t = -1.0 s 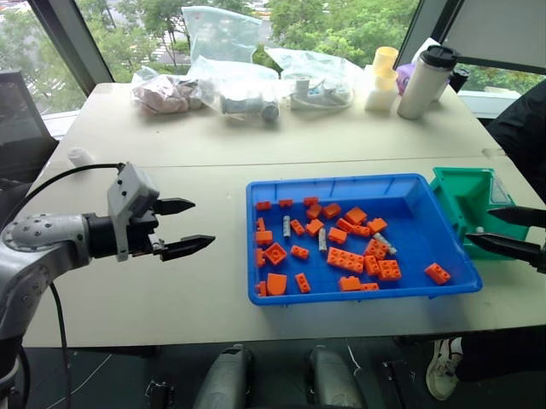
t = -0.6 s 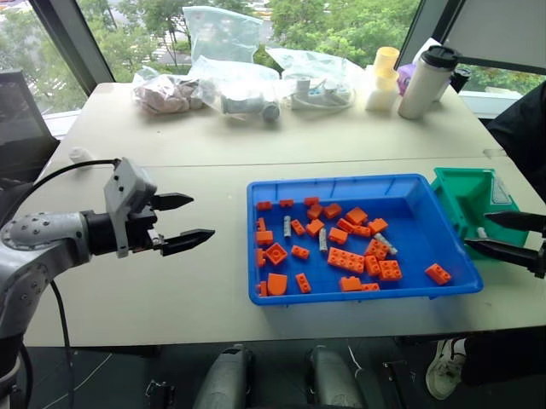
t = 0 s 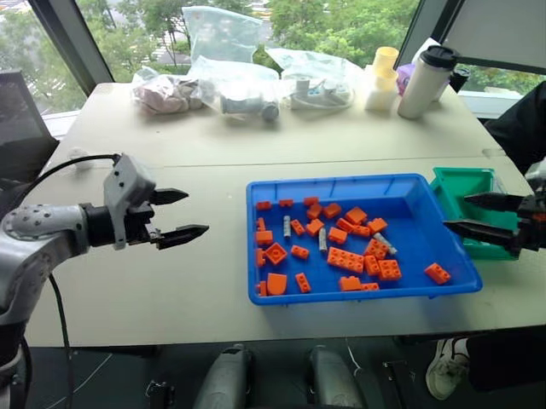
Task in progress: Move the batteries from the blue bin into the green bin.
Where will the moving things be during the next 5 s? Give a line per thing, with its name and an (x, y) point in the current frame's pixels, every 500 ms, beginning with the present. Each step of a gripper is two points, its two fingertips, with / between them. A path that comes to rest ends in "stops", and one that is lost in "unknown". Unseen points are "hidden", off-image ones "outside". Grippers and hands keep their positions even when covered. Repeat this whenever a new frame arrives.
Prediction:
grey battery: (287, 226) (282, 226) (280, 225) (279, 223) (293, 182) hidden hidden hidden hidden hidden hidden
left gripper: (189, 195)/(209, 228) (208, 209)/(214, 251) (214, 211)/(223, 254) (214, 209)/(224, 251) (227, 193)/(240, 235) (248, 175)/(262, 216) (264, 176)/(275, 216) (263, 187)/(270, 229) (257, 190)/(266, 233) (250, 193)/(261, 237) (247, 194)/(259, 239)
right gripper: (463, 198)/(443, 223) (309, 194)/(305, 228) (286, 201)/(282, 235) (279, 211)/(276, 235) (289, 173)/(284, 195) (359, 142)/(339, 161) (409, 150)/(379, 167) (394, 173)/(369, 199) (363, 190)/(347, 220) (332, 206)/(326, 241) (313, 214)/(311, 251)

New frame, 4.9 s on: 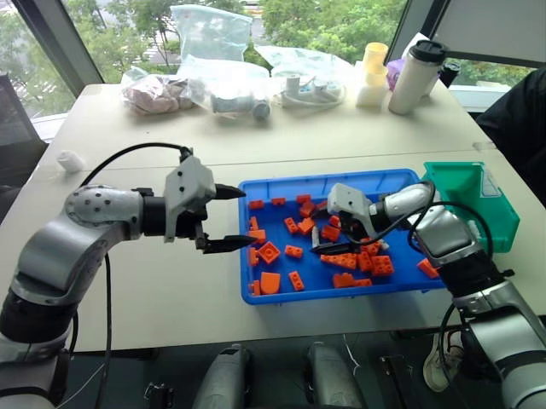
grey battery: (316, 238) (316, 238) (314, 234) (316, 227) (422, 188) (473, 174) hidden hidden hidden hidden (465, 215)
grey battery: (378, 239) (378, 239) (378, 239) (379, 239) (379, 240) (379, 240) (378, 240) (379, 238) (380, 237) (381, 236) (448, 169)
left gripper: (247, 194)/(258, 239) (251, 191)/(262, 235) (254, 188)/(265, 233) (253, 190)/(263, 234) (289, 167)/(301, 211) (301, 161)/(313, 205) (291, 173)/(300, 218) (286, 177)/(294, 223) (281, 179)/(289, 225) (276, 181)/(284, 228) (286, 156)/(297, 200)
right gripper: (311, 214)/(310, 251) (320, 216)/(316, 252) (311, 222)/(311, 245) (314, 216)/(312, 239) (426, 182)/(405, 195) (468, 171)/(439, 185) (441, 178)/(414, 205) (420, 193)/(399, 217) (401, 211)/(386, 227) (381, 229)/(374, 238) (447, 164)/(437, 172)

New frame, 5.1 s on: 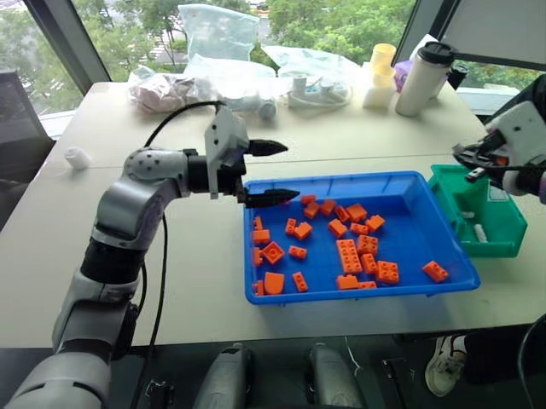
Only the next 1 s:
grey battery: (465, 152) (496, 178) (462, 210)
left gripper: (288, 149)/(300, 193) (310, 153)/(321, 196) (309, 159)/(320, 201)
right gripper: (463, 147)/(453, 155) (501, 175)/(489, 179) (510, 168)/(467, 176)

